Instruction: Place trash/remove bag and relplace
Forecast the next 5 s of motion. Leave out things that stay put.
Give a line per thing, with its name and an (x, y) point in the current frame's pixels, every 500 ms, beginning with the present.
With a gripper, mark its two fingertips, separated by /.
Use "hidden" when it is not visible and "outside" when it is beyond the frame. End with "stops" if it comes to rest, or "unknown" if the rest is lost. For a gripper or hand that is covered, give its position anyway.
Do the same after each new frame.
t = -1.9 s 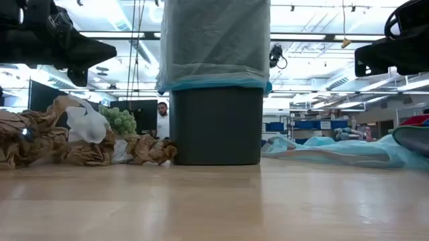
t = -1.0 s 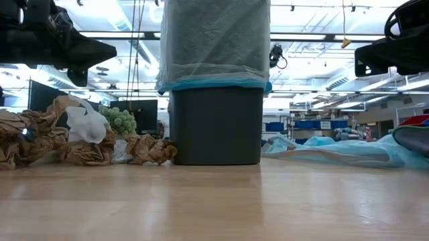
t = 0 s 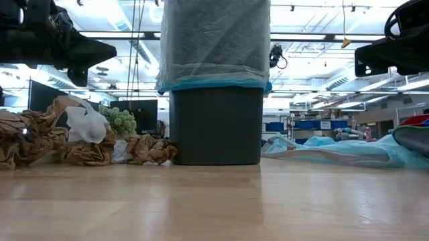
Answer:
robot's left gripper: (116, 54)/(115, 51) (116, 54)/(115, 51) (116, 52)/(115, 48) (108, 11)/(106, 6) outside outside outside outside outside outside (183, 63)/(183, 57)
robot's right gripper: (371, 49)/(357, 53) (366, 52)/(354, 55) (348, 59)/(341, 60) (333, 37)/(331, 48) outside/(318, 9) outside outside outside outside (338, 45)/(326, 62) (262, 72)/(258, 81)

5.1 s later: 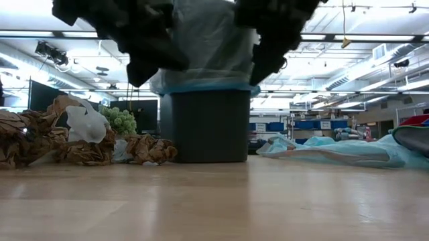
black trash bin with liner: (206, 80) (204, 86) (210, 90) (219, 94) stops
small crumpled brown paper: (151, 149) (151, 149) (151, 149) (151, 149) (151, 149) (151, 149) (151, 149) (152, 149) (155, 122) (160, 78) (177, 37)
robot's left gripper: (186, 70)/(187, 65) (199, 75)/(202, 72) (239, 77)/(241, 73) (280, 66)/(282, 62) (218, 71)/(219, 68) (140, 55)/(140, 53) (107, 63)/(107, 61) (85, 74)/(84, 71) (94, 79)/(94, 76) (108, 66)/(107, 62) (129, 42)/(128, 37)
robot's right gripper: (249, 74)/(247, 81) (244, 95)/(246, 96) (278, 96)/(281, 95) (298, 73)/(300, 74) (282, 57)/(283, 61) (234, 92)/(232, 94) (173, 106)/(174, 106) (156, 143)/(159, 142) (166, 158)/(166, 157) (166, 119)/(166, 119) (188, 27)/(188, 27)

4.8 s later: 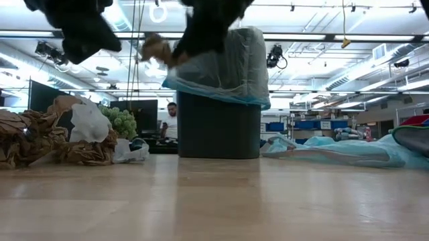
small crumpled brown paper: (163, 51) (198, 17) (214, 22) hidden hidden hidden hidden hidden hidden hidden hidden
robot's left gripper: (120, 50)/(119, 45) (131, 42)/(131, 37) (134, 36)/(134, 31) (134, 36)/(134, 32) (130, 44)/(129, 39) (135, 14)/(134, 8) outside outside outside outside outside
robot's right gripper: (174, 57)/(174, 57) (207, 15)/(207, 15) (219, 32)/(219, 32) (216, 33)/(223, 38) outside outside (137, 37)/(143, 47) (129, 63)/(138, 73) (127, 88)/(136, 96) (135, 138)/(144, 142) (137, 137)/(146, 141)

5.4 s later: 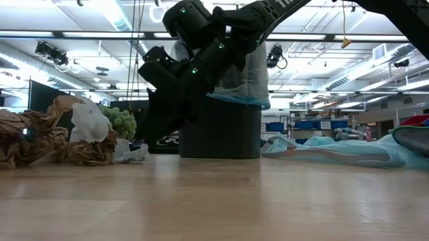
crumpled white tissue: (129, 151) (128, 151) (124, 151) (121, 144) (133, 99) (172, 21) (200, 28) hidden hidden hidden hidden
white paper sheet: (89, 122) (88, 122) (84, 122) (76, 122) (64, 121) (76, 132) stops
brown paper ball: (88, 149) (87, 148) (85, 148) (82, 146) (85, 141) (100, 145) stops
robot's left gripper: outside outside (102, 10)/(100, 7) (104, 32)/(103, 30) (112, 15)/(111, 13) (114, 16)/(113, 14) (115, 17)/(114, 14) (116, 10)/(115, 7) (121, 79)/(123, 74) (126, 116)/(134, 109) (131, 152)/(141, 147)
robot's right gripper: (136, 134)/(143, 139) (134, 145)/(140, 147) (137, 161)/(140, 161) (131, 155)/(131, 155) (141, 93)/(141, 93) (184, 22)/(184, 22) (211, 37)/(211, 37) (203, 30)/(212, 31) outside outside outside

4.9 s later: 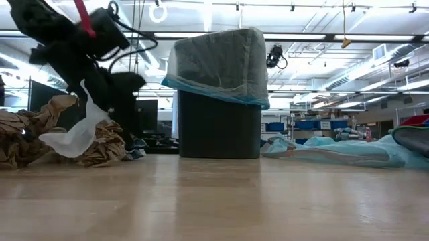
white paper sheet: (76, 132) (76, 129) (80, 127) (138, 96) (158, 60) (152, 77) (143, 87) (137, 70) (164, 55) (199, 41) (228, 29)
brown paper ball: (100, 145) (101, 145) (103, 145) (138, 147) (134, 146) (131, 145) (131, 146) (137, 146) (137, 146) stops
navy and white crumpled wrapper: (132, 149) (132, 149) (137, 143) (184, 80) (197, 38) (204, 113) (203, 148) (204, 151) stops
robot's left gripper: (132, 145)/(142, 139) (122, 166)/(134, 164) (145, 149)/(146, 148) (192, 84)/(192, 84) (209, 25)/(210, 24) (202, 55)/(203, 51) (160, 99)/(164, 98) (176, 61)/(177, 60) outside (227, 2)/(228, 1) (248, 14)/(253, 3)
robot's right gripper: outside outside outside outside outside outside (243, 13)/(246, 16) (232, 9)/(236, 13) (232, 1)/(235, 5) outside outside

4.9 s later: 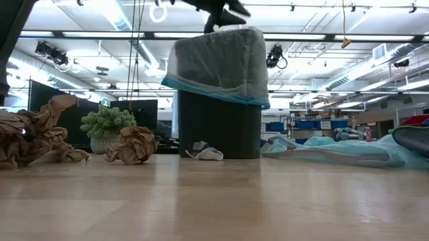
navy and white crumpled wrapper: (204, 151) (204, 151) (204, 151) (204, 151) (204, 151) (201, 150) (196, 147) (192, 126) (192, 36) (203, 17) (217, 17)
robot's left gripper: (246, 21)/(251, 14) outside outside (166, 8)/(168, 2) (137, 49)/(140, 47) (108, 81)/(110, 82) (106, 81)/(109, 81) (106, 81)/(108, 81) (117, 79)/(120, 79) (128, 76)/(132, 76) (149, 68)/(154, 63)
robot's right gripper: outside (234, 11)/(237, 16) (216, 38)/(221, 43) (212, 88)/(220, 90) (207, 136)/(214, 130) (201, 135)/(206, 132) (202, 165)/(206, 161) (202, 140)/(202, 140) (192, 37)/(192, 37) (220, 35)/(220, 35) (220, 26)/(220, 26)

